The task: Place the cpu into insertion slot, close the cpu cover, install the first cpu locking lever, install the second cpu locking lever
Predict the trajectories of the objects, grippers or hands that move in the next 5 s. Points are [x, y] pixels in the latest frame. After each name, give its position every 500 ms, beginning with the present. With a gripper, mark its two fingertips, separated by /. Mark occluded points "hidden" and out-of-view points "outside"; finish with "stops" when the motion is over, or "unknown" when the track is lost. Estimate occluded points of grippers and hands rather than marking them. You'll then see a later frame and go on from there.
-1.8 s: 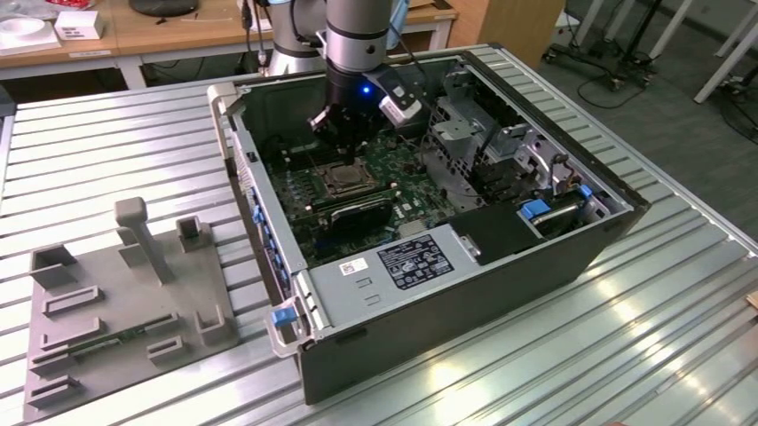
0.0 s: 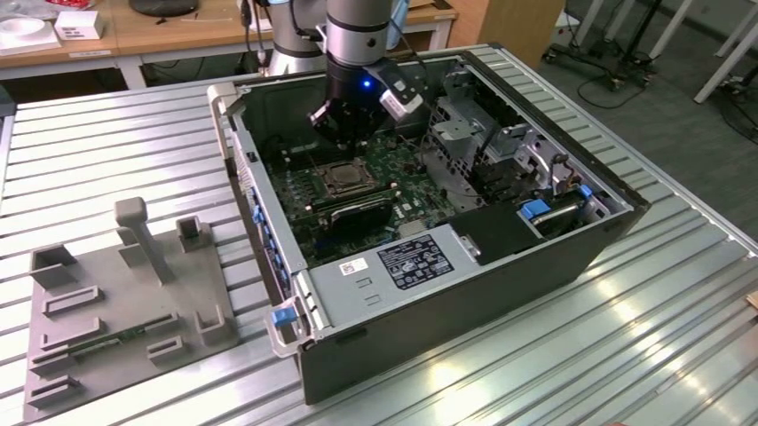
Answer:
gripper: [349, 160]/[349, 160] [349, 159]/[349, 159] [349, 159]/[348, 159] [348, 159]/[348, 159] [347, 159]/[347, 160] [346, 160]/[346, 160] [346, 160]/[346, 160] [344, 160]/[343, 161] [339, 162]/[338, 162] stops

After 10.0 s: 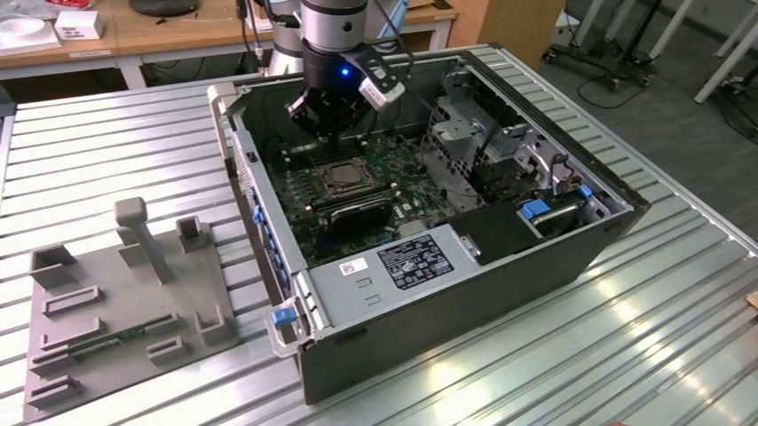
gripper: [332, 155]/[332, 155] [331, 155]/[330, 155] [330, 155]/[329, 156] [328, 156]/[328, 156] [328, 156]/[328, 156] [327, 156]/[327, 156] [324, 157]/[323, 157] [318, 159]/[317, 159] [315, 158]/[315, 158] stops

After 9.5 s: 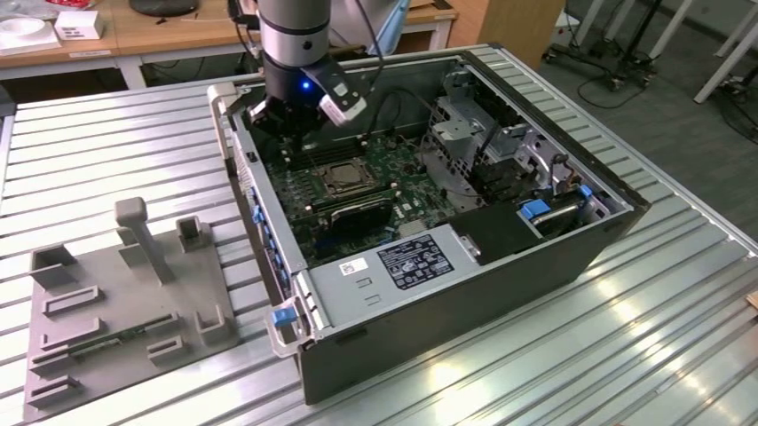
metal cpu locking lever: [310, 159] [310, 159] [310, 159] [310, 159] [312, 157] [313, 156] [314, 154] [316, 153] [319, 153] [323, 153] [328, 153]
gripper: [298, 152]/[298, 153] [297, 151]/[296, 151] [296, 150]/[296, 150] [297, 148]/[296, 148] [300, 147]/[300, 148] [304, 147]/[304, 147] [307, 146]/[307, 146] [309, 145]/[309, 146] [309, 145]/[309, 145] [313, 145]/[313, 145] [317, 143]/[317, 144]

